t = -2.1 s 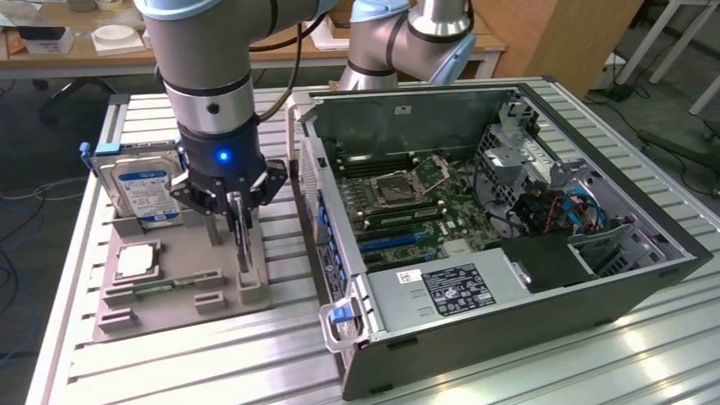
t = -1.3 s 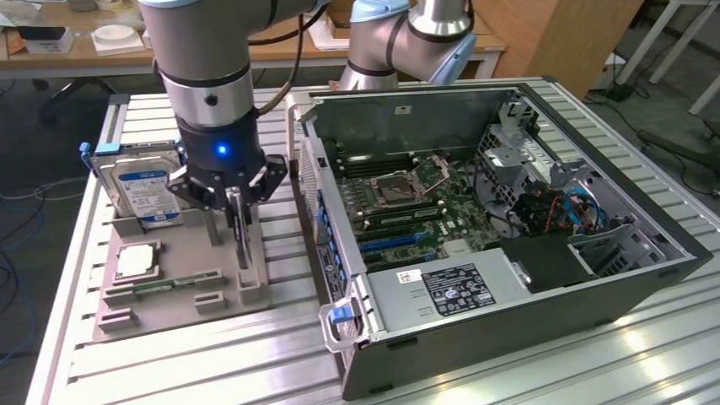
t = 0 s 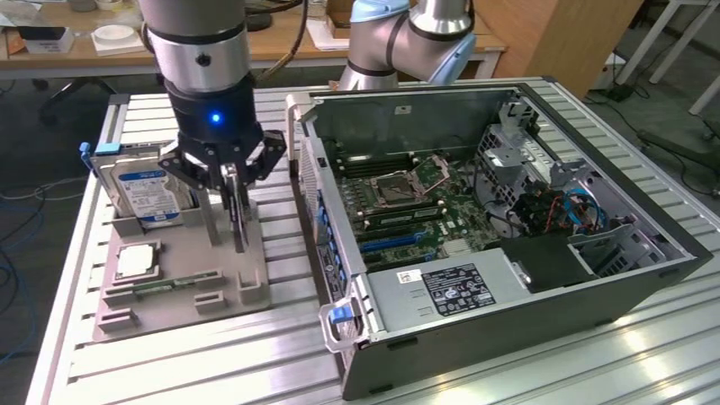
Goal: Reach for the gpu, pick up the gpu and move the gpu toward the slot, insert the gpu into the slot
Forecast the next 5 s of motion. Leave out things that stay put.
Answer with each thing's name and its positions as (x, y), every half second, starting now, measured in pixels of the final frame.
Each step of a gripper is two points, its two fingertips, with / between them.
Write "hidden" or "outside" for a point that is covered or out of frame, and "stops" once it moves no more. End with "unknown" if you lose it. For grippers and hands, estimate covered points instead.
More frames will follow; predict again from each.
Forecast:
graphics card: (234, 209) (232, 197) (230, 185) (228, 173) (226, 161) (223, 145) (220, 136) (220, 134) (223, 133) (238, 131) (258, 129)
gripper: (243, 204)/(229, 206) (241, 193)/(226, 195) (239, 182)/(224, 184) (237, 172)/(222, 174) (235, 161)/(220, 163) (233, 149)/(217, 151) (231, 140)/(215, 142) (231, 140)/(215, 142) (232, 140)/(215, 142) (248, 138)/(231, 140) (266, 137)/(250, 139)

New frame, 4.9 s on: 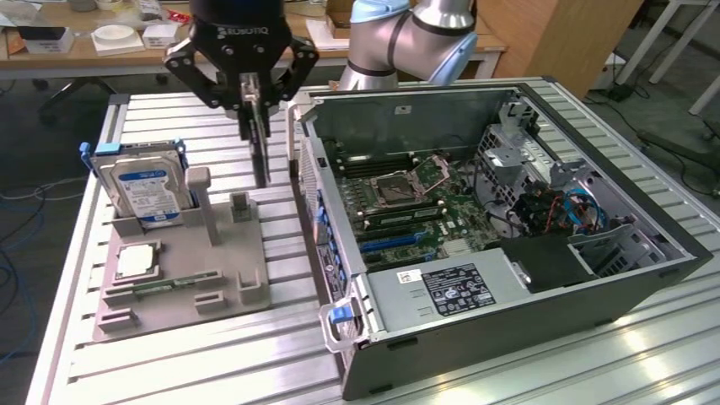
graphics card: (254, 129) (273, 128) (291, 127) (306, 126) (321, 124) (335, 123) (350, 122) (368, 122) (385, 120) (402, 119) (419, 118)
gripper: (263, 137)/(247, 139) (279, 136)/(263, 137) (295, 134)/(279, 136) (310, 133)/(295, 134) (323, 132)/(308, 133) (336, 130)/(321, 132) (348, 129)/(334, 131) (365, 128)/(352, 129) (382, 127)/(368, 128) (398, 125)/(385, 127) (415, 124)/(403, 126)

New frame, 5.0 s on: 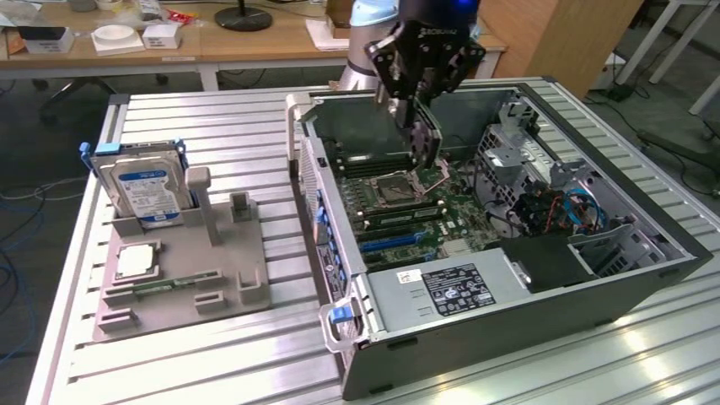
graphics card: (419, 118) (433, 117) (446, 117) (454, 116) (462, 115) (469, 115) (468, 115) stops
gripper: (415, 124)/(403, 126) (431, 123)/(419, 125) (447, 122)/(435, 124) (461, 121)/(450, 123) (470, 121)/(458, 122) stops

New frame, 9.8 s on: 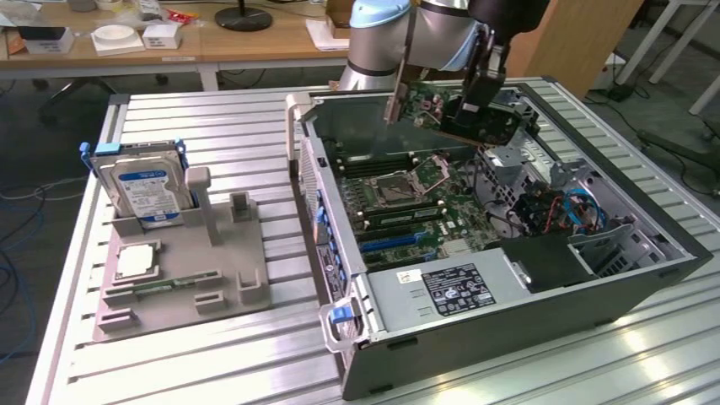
graphics card: (454, 113) (454, 113) (453, 113) (452, 114) (452, 114) (452, 115) (452, 118) (451, 123) (450, 128) (448, 132) (446, 137)
gripper: (461, 119)/(461, 126) (460, 119)/(461, 126) (460, 119)/(462, 127) (459, 119)/(462, 127) (458, 119)/(463, 127) (458, 119)/(463, 127) (459, 121)/(463, 129) (459, 123)/(463, 131) (456, 128)/(461, 136) (454, 133)/(459, 142) (450, 139)/(455, 147)

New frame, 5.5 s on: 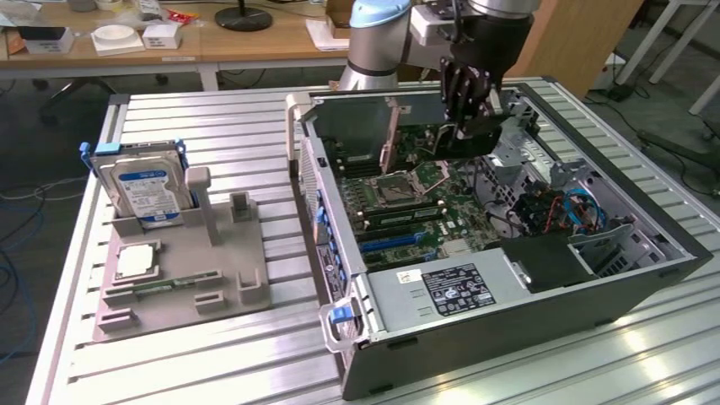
graphics card: (443, 142) (440, 146) (436, 150) (432, 155) (431, 158) (431, 161) (432, 164) (431, 167) (428, 171) (425, 174) (423, 178)
gripper: (448, 143)/(453, 151) (446, 148)/(451, 156) (443, 153)/(448, 161) (437, 156)/(441, 164) (437, 159)/(441, 168) (438, 163)/(442, 171) (438, 165)/(443, 174) (438, 167)/(443, 176) (436, 170)/(441, 178) (428, 173)/(433, 181) (429, 178)/(434, 186)

